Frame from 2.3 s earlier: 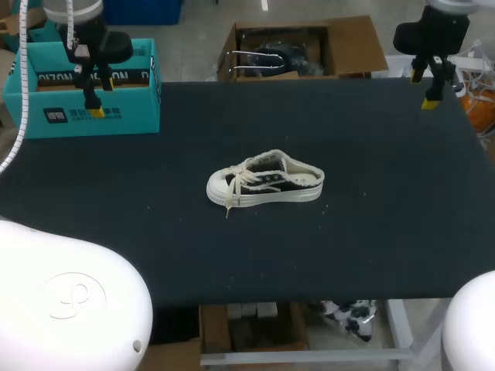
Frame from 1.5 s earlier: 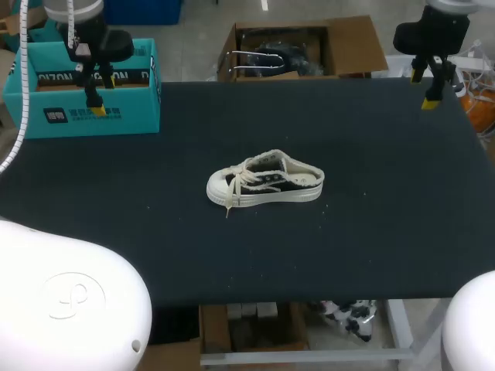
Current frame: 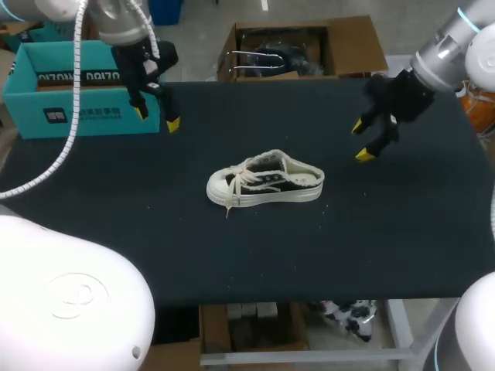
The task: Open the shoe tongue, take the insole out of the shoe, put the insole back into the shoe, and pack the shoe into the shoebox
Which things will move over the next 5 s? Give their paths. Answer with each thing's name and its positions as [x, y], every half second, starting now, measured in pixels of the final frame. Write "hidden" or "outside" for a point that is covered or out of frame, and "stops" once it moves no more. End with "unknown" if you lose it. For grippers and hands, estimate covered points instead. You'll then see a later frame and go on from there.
robot's left gripper: [157, 117] [198, 130] [227, 139] [239, 144] [244, 149] [247, 151] [263, 153] [276, 160] [275, 159] [257, 155] [229, 162]
robot's right gripper: [362, 141] [340, 166] [323, 177] [315, 183] [311, 185] stops

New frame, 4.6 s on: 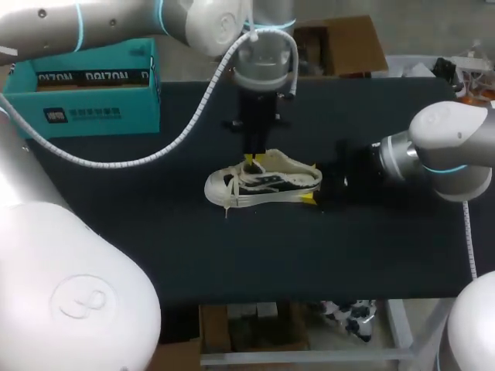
robot's left gripper: [251, 156] [225, 165] [230, 160] [236, 128] [259, 128] [264, 136] [269, 152] [269, 172] [270, 185] stops

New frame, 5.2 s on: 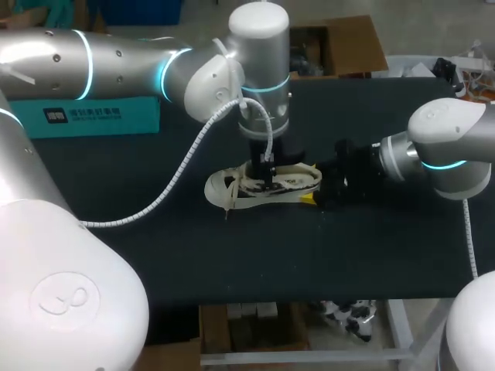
blue and white insole: [265, 185] [265, 185] [265, 183] [265, 181] [266, 179] [271, 172] [273, 174] [275, 177] [275, 177] [276, 174] [278, 168]
robot's left gripper: [268, 188] [270, 186] [271, 177] [271, 173] [274, 170] [275, 162] [282, 159] [292, 163] [301, 168] [308, 166] [304, 159]

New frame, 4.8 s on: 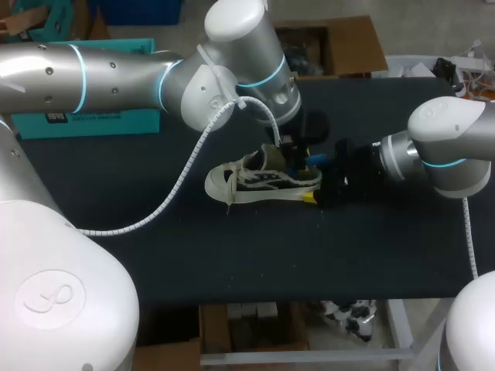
blue and white insole: [277, 170] [279, 165] [292, 151] [305, 135] [287, 112] [266, 108] [237, 119] [211, 125] [190, 123] [171, 122] [165, 124]
robot's left gripper: [305, 159] [304, 155] [312, 139] [322, 121] [302, 96] [283, 89] [229, 105] [196, 117] [174, 107] [159, 102] [155, 106]
robot's right gripper: [309, 183] [309, 184] [310, 183] [331, 184] [351, 172] [352, 150] [335, 133] [312, 130] [295, 131] [278, 141] [275, 150]

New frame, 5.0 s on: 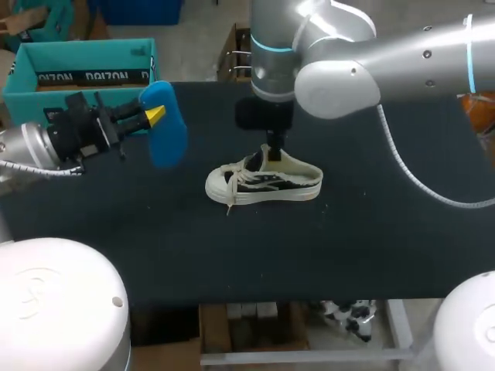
black and white canvas shoe: [264, 179] [265, 179] [275, 172] [280, 181] [286, 191] stops
blue and white insole: [165, 124] [164, 123] [181, 107] [198, 95] [216, 83] [219, 95] [229, 103] [242, 130] [251, 144] [269, 154] [280, 159]
robot's left gripper: [155, 106] [154, 104] [172, 87] [198, 68] [205, 65] [206, 78] [222, 83] [234, 104] [246, 117] [269, 144] [276, 149]
robot's right gripper: [275, 150] [278, 150] [287, 146] [297, 159] [301, 171] [310, 176] [328, 171] [342, 173] [354, 169] [356, 179] [365, 192]

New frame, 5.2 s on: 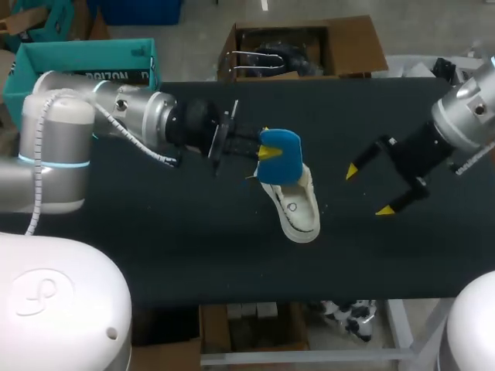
blue and white insole: [280, 158] [271, 147] [269, 147] [269, 148] [270, 150] [270, 150] [270, 150] [281, 155] [300, 162] [306, 164] [307, 165]
robot's left gripper: [275, 143] [259, 121] [259, 118] [259, 117] [259, 117] [259, 117] [259, 117] [271, 127] [292, 141] [297, 144] [296, 145]
robot's right gripper: [369, 194] [371, 195] [373, 195] [376, 192] [363, 185] [359, 187] [343, 187] [334, 188] [327, 193] stops

